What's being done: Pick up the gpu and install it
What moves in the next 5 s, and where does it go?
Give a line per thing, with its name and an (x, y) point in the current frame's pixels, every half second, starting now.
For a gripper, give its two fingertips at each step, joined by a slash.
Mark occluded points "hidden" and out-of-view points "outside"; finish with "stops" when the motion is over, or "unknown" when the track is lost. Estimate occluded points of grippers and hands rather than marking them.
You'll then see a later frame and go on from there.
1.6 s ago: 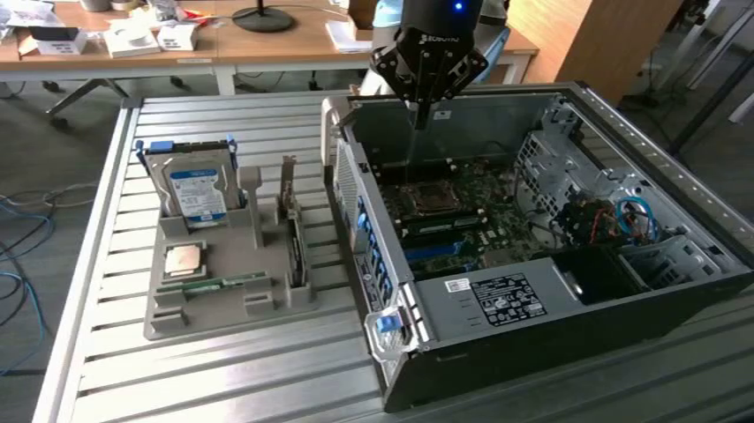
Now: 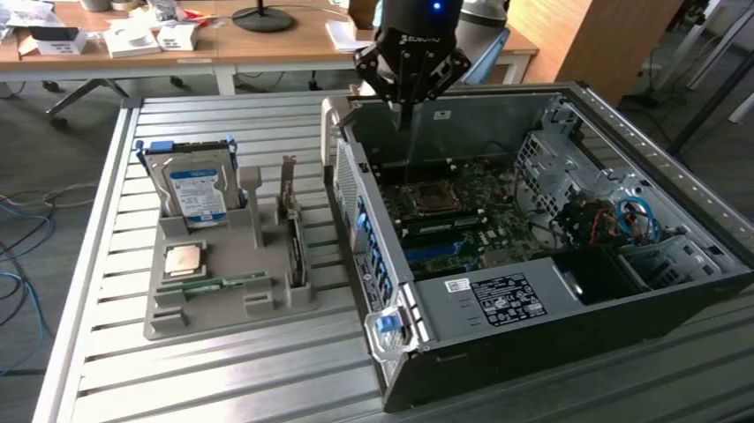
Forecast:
gripper: (400, 122)/(399, 122) (393, 122)/(392, 122) (386, 123)/(386, 123) (382, 123)/(382, 123) (378, 123)/(378, 123) (375, 123)/(374, 123) (368, 123)/(368, 123) (359, 124)/(359, 124) (348, 125)/(348, 125) (335, 125)/(335, 125) (324, 126)/(324, 126)

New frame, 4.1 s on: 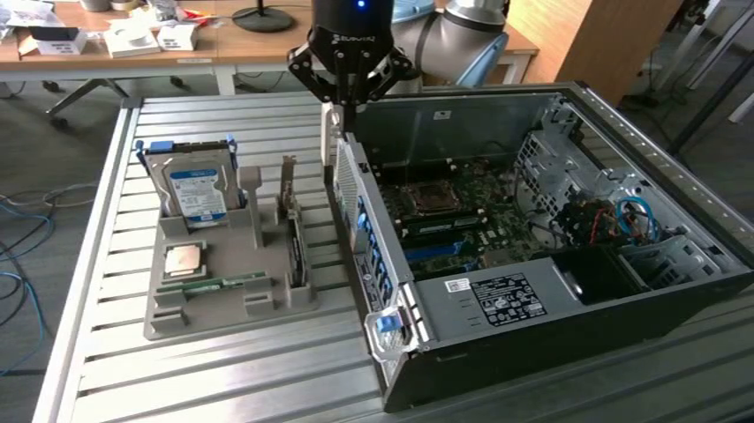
gripper: (346, 125)/(345, 125) (333, 125)/(333, 125) (322, 126)/(322, 126) (313, 126)/(313, 126) (307, 127)/(306, 127) (298, 128)/(297, 128) (289, 128)/(289, 128) (282, 129)/(281, 129) stops

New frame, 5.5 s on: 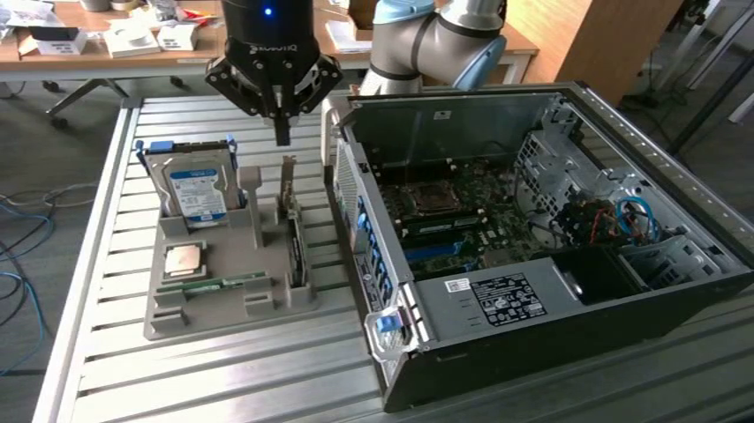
gripper: (283, 139)/(282, 139) (284, 143)/(283, 143) (284, 146)/(284, 146) (285, 149)/(284, 149) (285, 152)/(284, 152) (285, 152)/(284, 152) (285, 152)/(284, 152) (285, 152)/(284, 152) (294, 152)/(276, 153) (302, 150)/(267, 152) (305, 150)/(264, 152)

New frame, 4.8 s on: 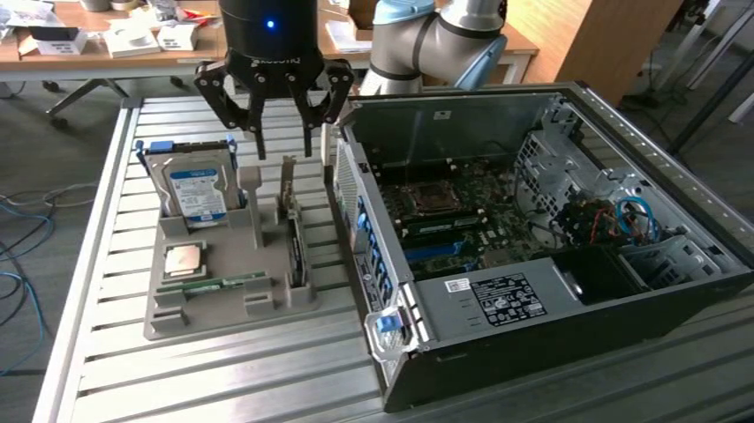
gripper: (305, 150)/(264, 152) (305, 150)/(264, 153) (305, 155)/(265, 157) (305, 159)/(265, 162) (305, 163)/(266, 166) (305, 168)/(266, 170) (306, 173)/(267, 176) (306, 178)/(268, 181) (306, 183)/(269, 186) (306, 189)/(269, 191) (306, 194)/(270, 197)

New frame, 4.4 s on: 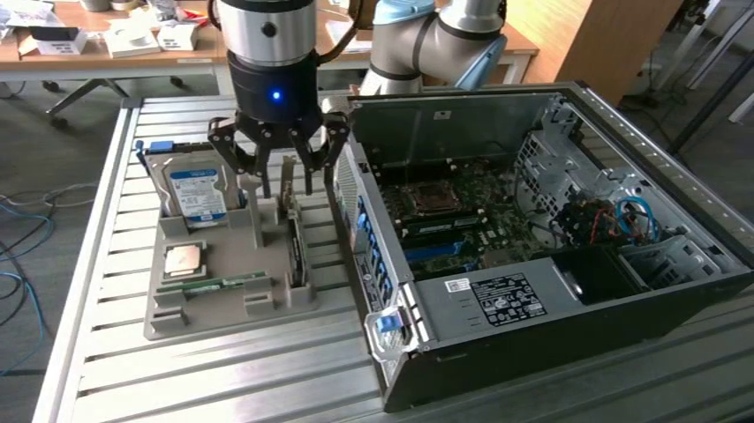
gripper: (306, 188)/(269, 190) (306, 193)/(270, 196) (307, 198)/(271, 201) (307, 200)/(271, 203) (307, 202)/(271, 205) (307, 206)/(272, 209) (308, 209)/(272, 212) (308, 215)/(273, 218) stops

